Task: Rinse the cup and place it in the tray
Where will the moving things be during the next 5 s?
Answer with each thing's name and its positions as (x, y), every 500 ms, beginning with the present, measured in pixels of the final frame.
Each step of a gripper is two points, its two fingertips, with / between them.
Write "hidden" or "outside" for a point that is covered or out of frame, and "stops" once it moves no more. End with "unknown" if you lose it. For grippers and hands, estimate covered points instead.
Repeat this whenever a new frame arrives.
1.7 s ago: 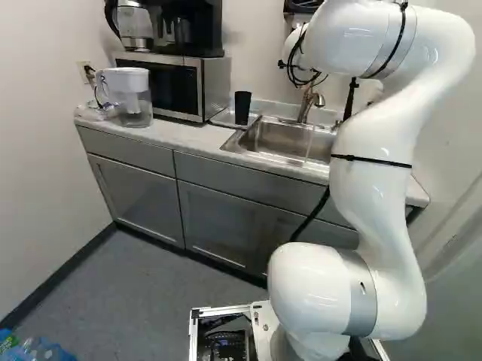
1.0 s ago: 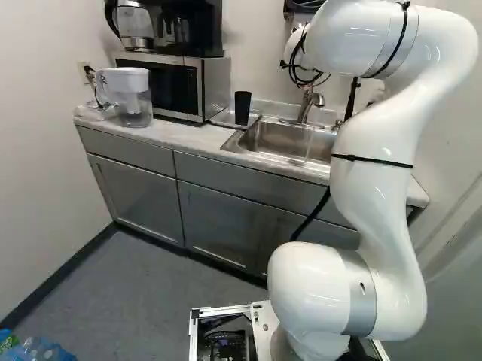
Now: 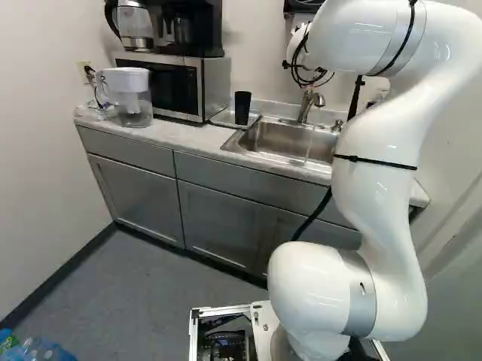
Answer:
black gripper with red fingertips: (286, 68)/(316, 73) (285, 71)/(314, 75) (283, 73)/(313, 77) (282, 74)/(312, 78) (281, 74)/(312, 78) (279, 73)/(311, 77) (276, 73)/(310, 77) (275, 74)/(309, 79) (276, 84)/(311, 88) (277, 93)/(314, 97) (280, 102)/(319, 107)

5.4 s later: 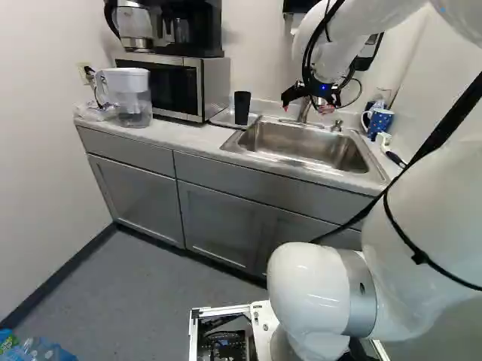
black gripper with red fingertips: (285, 110)/(324, 114) (285, 110)/(324, 114) (286, 100)/(325, 104) (287, 88)/(326, 92) (291, 77)/(329, 81) (291, 73)/(328, 76) (289, 71)/(324, 73) (286, 70)/(320, 72) (285, 69)/(318, 71) (285, 69)/(316, 72) (284, 72)/(315, 75)

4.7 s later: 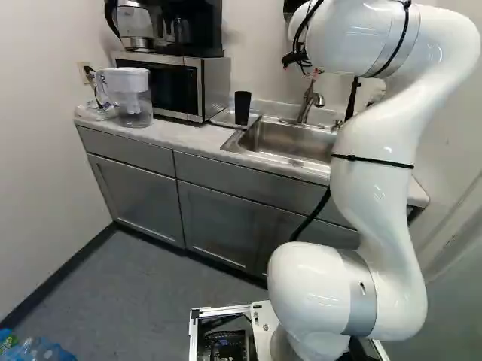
black gripper with red fingertips: (285, 69)/(316, 72) (283, 74)/(314, 77) (283, 78)/(313, 81) (279, 78)/(310, 81) (274, 77)/(307, 80) (271, 78)/(306, 81) (270, 83)/(308, 86) (274, 93)/(313, 96) (282, 105)/(320, 108) (291, 107)/(330, 111) (291, 107)/(330, 111)

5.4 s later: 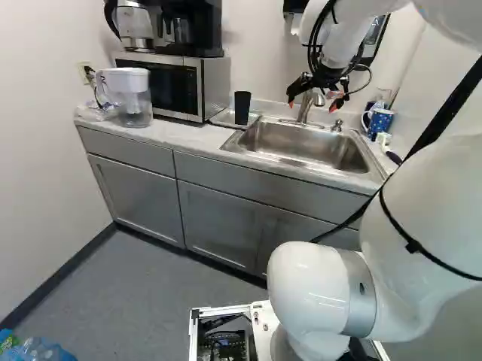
metal faucet handle: (310, 87) (309, 87) (308, 86) (307, 84) (306, 83) (307, 82) (300, 81) stops
black gripper with red fingertips: (291, 107)/(330, 111) (291, 107)/(330, 111) (291, 107)/(330, 111) (291, 107)/(330, 112) (291, 107)/(330, 112) (291, 108)/(330, 112) (291, 108)/(330, 112) (291, 108)/(330, 112) (290, 109)/(328, 113) (286, 111)/(325, 116) (280, 117)/(318, 122)

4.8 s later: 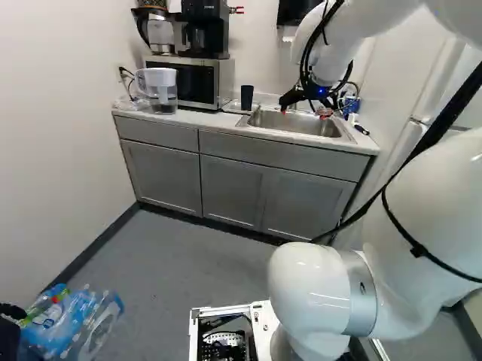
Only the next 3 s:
black gripper with red fingertips: (283, 114)/(322, 118) (275, 123)/(313, 128) (267, 133)/(305, 138) (256, 147)/(295, 153) (250, 157)/(290, 164) (247, 165)/(287, 172) (245, 171)/(286, 178)

